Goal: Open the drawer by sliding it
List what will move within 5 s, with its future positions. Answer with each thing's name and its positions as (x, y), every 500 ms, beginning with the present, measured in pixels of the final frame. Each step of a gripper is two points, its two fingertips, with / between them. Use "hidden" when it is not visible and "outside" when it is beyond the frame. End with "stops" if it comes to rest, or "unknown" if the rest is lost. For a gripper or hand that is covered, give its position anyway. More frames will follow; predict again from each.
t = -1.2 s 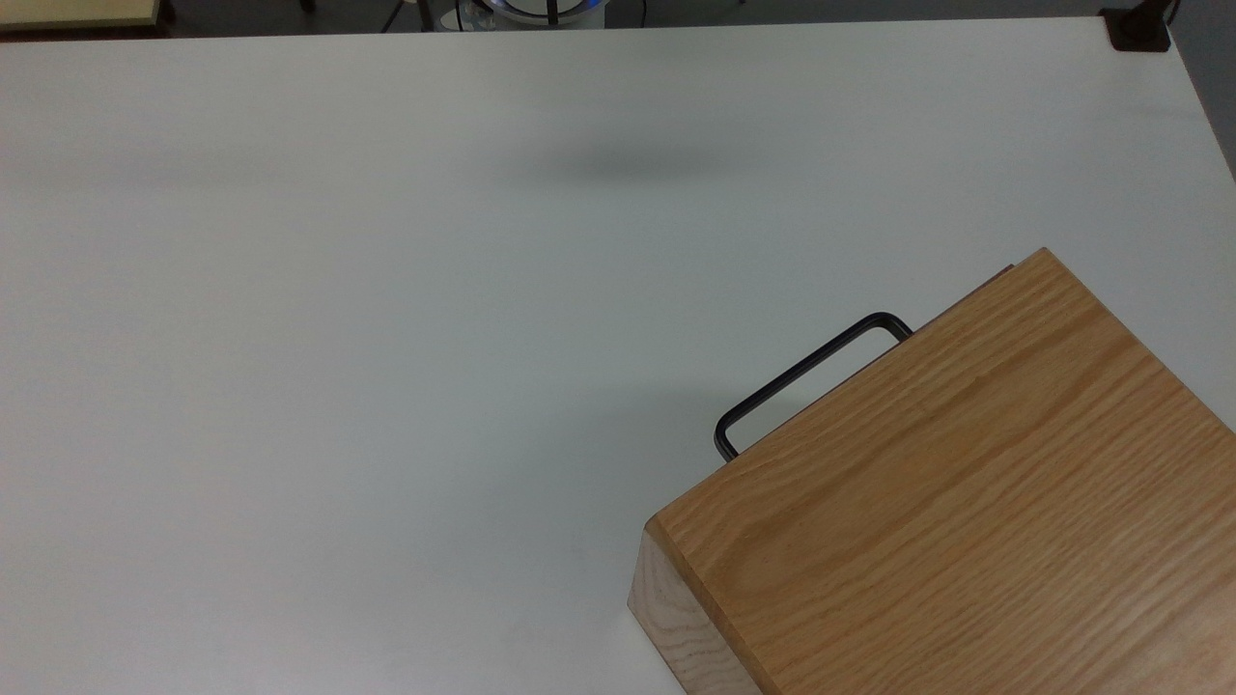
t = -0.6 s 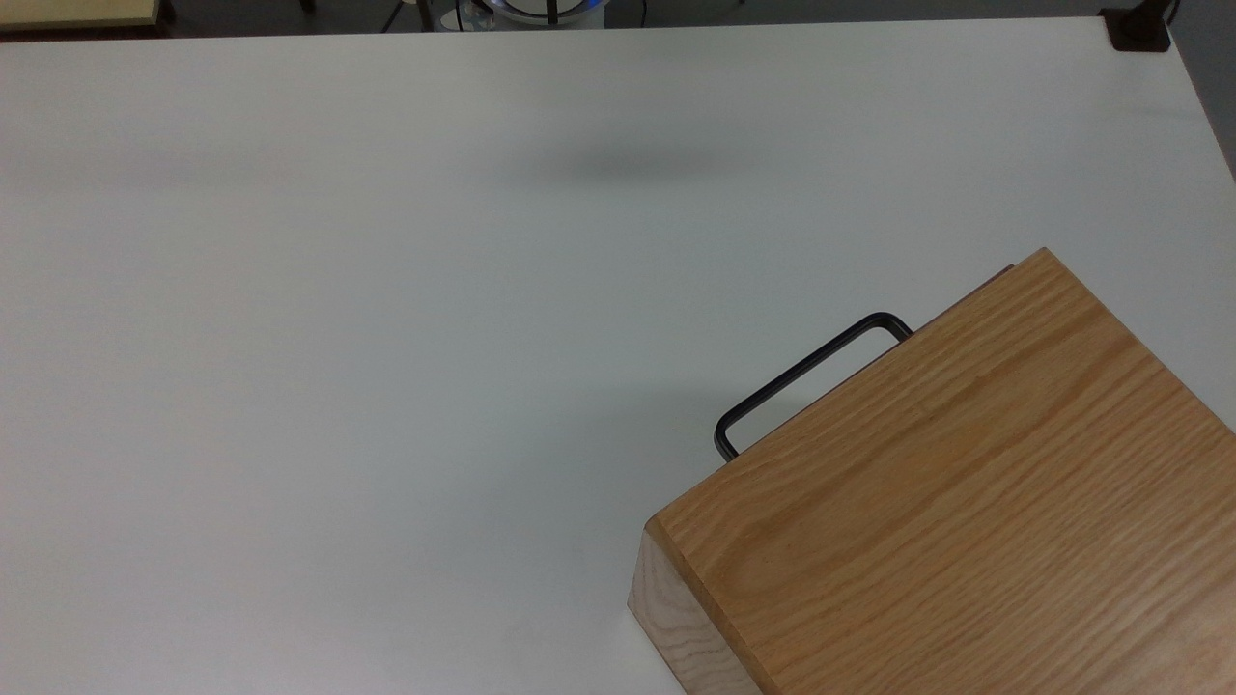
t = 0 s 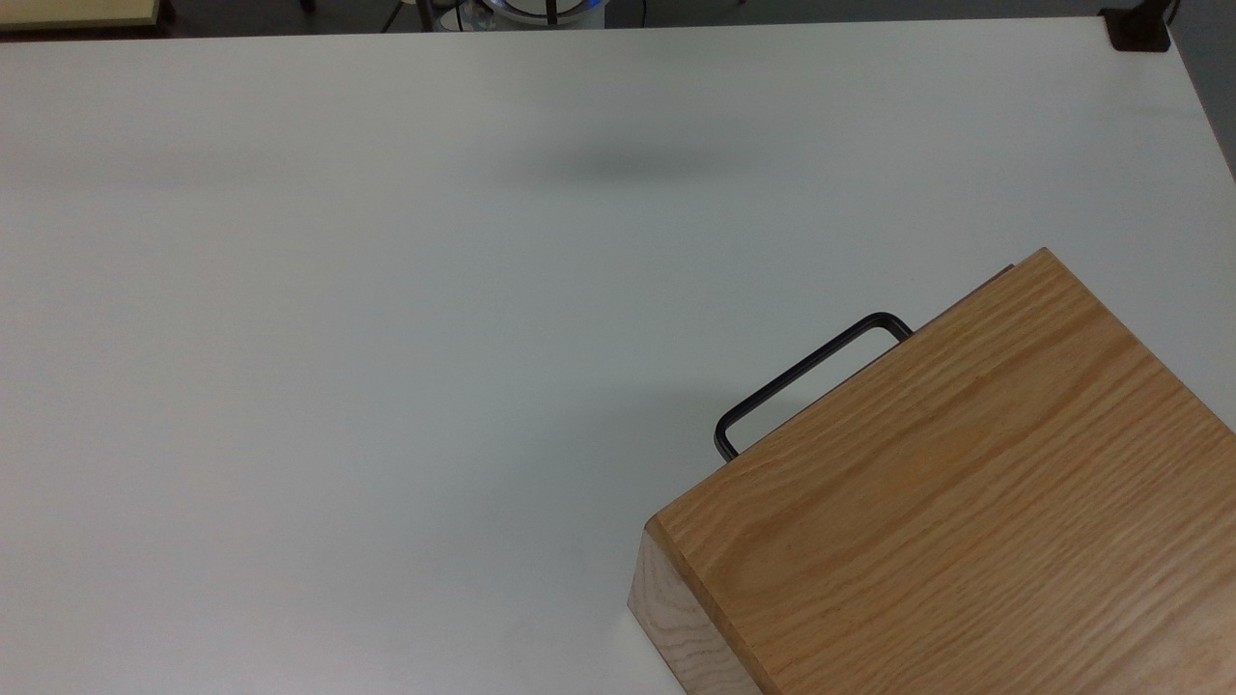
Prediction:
wooden drawer with black handle: (931, 535) (931, 535) (931, 535) (931, 535) (931, 535) (931, 535) (927, 530) (895, 492) (816, 401) (763, 340) (731, 303)
gripper: (434, 28)/(546, 22) (443, 46)/(555, 53) (573, 166)/(650, 184) (693, 284)/(732, 297) (741, 355)/(779, 369) (775, 371)/(813, 386) (788, 385)/(801, 390) (760, 355)/(773, 361) (677, 267)/(689, 274) (620, 208)/(630, 216) (588, 170)/(596, 177)

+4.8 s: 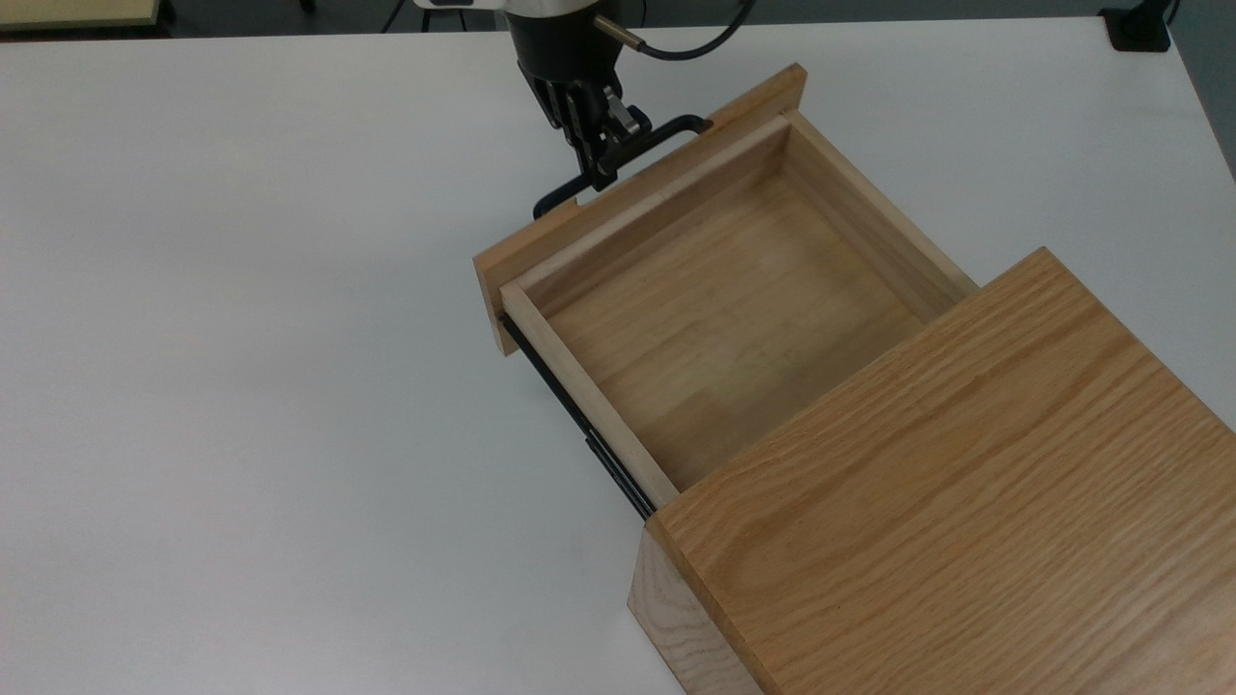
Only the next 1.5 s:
gripper: (596, 179)/(605, 187) (550, 151)/(577, 176) (483, 55)/(553, 113) outside/(603, 12)

